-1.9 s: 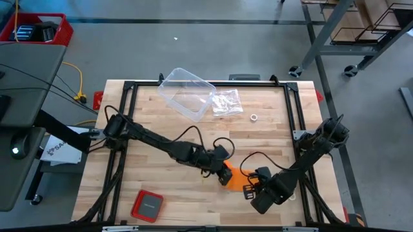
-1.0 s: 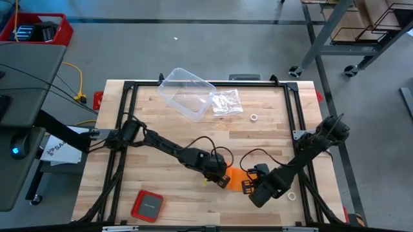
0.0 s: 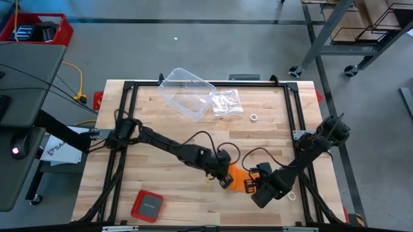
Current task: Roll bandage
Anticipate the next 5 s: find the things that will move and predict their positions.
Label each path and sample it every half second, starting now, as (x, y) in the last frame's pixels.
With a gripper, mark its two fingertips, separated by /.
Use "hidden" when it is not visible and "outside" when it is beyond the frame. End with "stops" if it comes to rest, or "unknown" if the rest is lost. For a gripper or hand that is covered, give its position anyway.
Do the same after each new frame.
orange bandage: (244, 180) (244, 180) (247, 181) (250, 182) (250, 182) (250, 182) (250, 182) (250, 182) (247, 182) (233, 178) (225, 175)
robot's left gripper: (228, 175)/(228, 175) (225, 169)/(225, 169) (236, 176)/(236, 176) (242, 168)/(242, 168) (227, 178)/(227, 178) (232, 171)/(232, 171) (250, 182)/(250, 182) (218, 142)/(218, 142) (181, 130)/(181, 130) (157, 138)/(157, 138) (152, 140)/(152, 140)
robot's right gripper: (259, 184)/(259, 184) (259, 185)/(259, 185) (263, 181)/(263, 181) (272, 170)/(272, 170) (270, 180)/(270, 180) (269, 182)/(269, 182) (268, 179)/(268, 179) (262, 188)/(262, 188) (247, 176)/(247, 176) (223, 174)/(223, 174) (213, 154)/(213, 154)

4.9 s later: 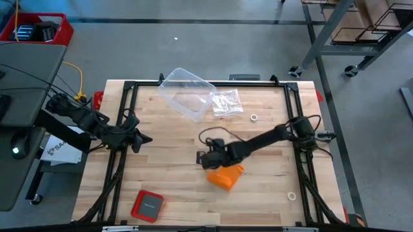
orange bandage: (225, 175) (224, 175) (222, 174) (213, 176) (206, 176) (205, 175) (205, 175) (208, 174) stops
robot's left gripper: (152, 140)/(152, 140) (154, 138)/(154, 138) (158, 141)/(158, 141) (159, 145)/(159, 145) (159, 148)/(159, 148) (165, 154)/(165, 154) (185, 166)/(185, 166) (193, 182)/(193, 182) (194, 187)/(194, 187) (196, 182)/(196, 182) (197, 174)/(197, 174)
robot's right gripper: (207, 158)/(207, 158) (244, 182)/(244, 182) (232, 182)/(232, 182) (209, 186)/(209, 186) (209, 186)/(209, 186) (219, 182)/(219, 182) (219, 178)/(219, 178) (213, 180)/(213, 180) (221, 177)/(221, 177) (206, 171)/(206, 171) (205, 170)/(205, 170)

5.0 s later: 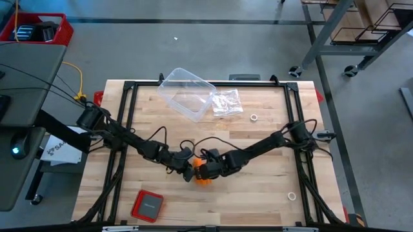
orange bandage: (208, 173) (211, 174) (215, 175) (216, 177) (216, 177) (217, 177) (218, 177) (219, 178) (224, 182) stops
robot's left gripper: (197, 174)/(197, 174) (196, 175)/(196, 175) (194, 180)/(194, 180) (192, 185)/(192, 185) (194, 173)/(194, 173) (191, 175)/(191, 175) (196, 168)/(196, 168) (198, 169)/(198, 169) (215, 173)/(215, 173) (212, 171)/(212, 171) (211, 176)/(211, 176)
robot's right gripper: (205, 170)/(205, 170) (217, 174)/(217, 174) (231, 181)/(231, 181) (235, 175)/(235, 175) (234, 176)/(234, 176) (235, 173)/(235, 173) (250, 162)/(250, 162) (256, 161)/(256, 161) (256, 160)/(256, 160) (241, 181)/(241, 181) (237, 181)/(237, 181)

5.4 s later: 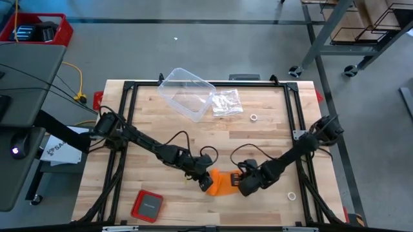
orange bandage: (225, 182) (230, 182) (232, 182) (234, 183) (237, 184) (237, 184) (238, 183) (241, 183) (244, 183) stops
robot's left gripper: (212, 182)/(212, 182) (212, 182)/(212, 182) (214, 183)/(214, 183) (218, 183)/(218, 183) (226, 185)/(226, 185) (228, 184)/(228, 184) (206, 162)/(206, 162) (185, 157)/(185, 157) stops
robot's right gripper: (243, 182)/(243, 182) (255, 184)/(255, 184) (254, 184)/(254, 184) (254, 184)/(254, 184) (253, 185)/(253, 185) (250, 185)/(250, 185) (230, 180)/(230, 180) (212, 183)/(212, 183) (223, 183)/(223, 183) (247, 184)/(247, 184) (228, 187)/(228, 187)

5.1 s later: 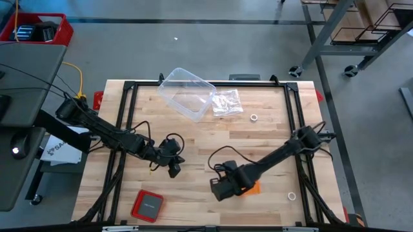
orange bandage: (247, 184) (247, 184) (250, 183) (255, 181) (261, 180) stops
clear plastic container: (187, 94) (187, 94) (187, 94) (187, 94) (187, 94) (187, 94) (187, 94) (187, 94) (193, 88) stops
robot's left gripper: (184, 161)/(184, 161) (184, 161)/(184, 161) (184, 161)/(184, 161) (185, 160)/(185, 160) (184, 161)/(184, 161) (184, 163)/(184, 163) (187, 163)/(187, 163) (197, 151)/(197, 151) (223, 112)/(224, 115) (235, 107)/(235, 115) (232, 104)/(232, 112)
robot's right gripper: (226, 183)/(226, 183) (230, 182)/(230, 182) (244, 186)/(244, 186) (262, 177)/(262, 177) (274, 179)/(274, 179) (263, 175)/(265, 174) (259, 178)/(268, 172) (255, 181)/(264, 178) (259, 182)/(261, 181) stops

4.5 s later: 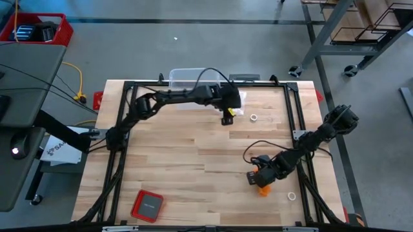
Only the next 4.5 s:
orange bandage: (262, 182) (261, 181) (260, 180) (259, 167) (262, 129) (259, 123) (263, 122) stops
small clear plastic bag: (231, 103) (232, 104) (233, 105) (237, 116) (259, 145) (261, 141) (259, 128) (256, 126) (254, 127) (252, 128)
robot's left gripper: (235, 107)/(235, 115) (232, 105)/(232, 112) (226, 109)/(226, 109) (230, 123)/(230, 123) (253, 148)/(253, 148) (256, 139)/(256, 139) (255, 130)/(255, 130) (263, 118)/(263, 118) (264, 98)/(264, 98) (265, 114)/(265, 114)
robot's right gripper: (258, 181)/(260, 181) (257, 181)/(259, 180) (256, 182)/(257, 181) (253, 169)/(254, 168) (258, 119)/(259, 118) (253, 120)/(254, 119) (255, 121)/(256, 120) (260, 114)/(261, 112) (260, 115)/(261, 114) (254, 126)/(258, 120)

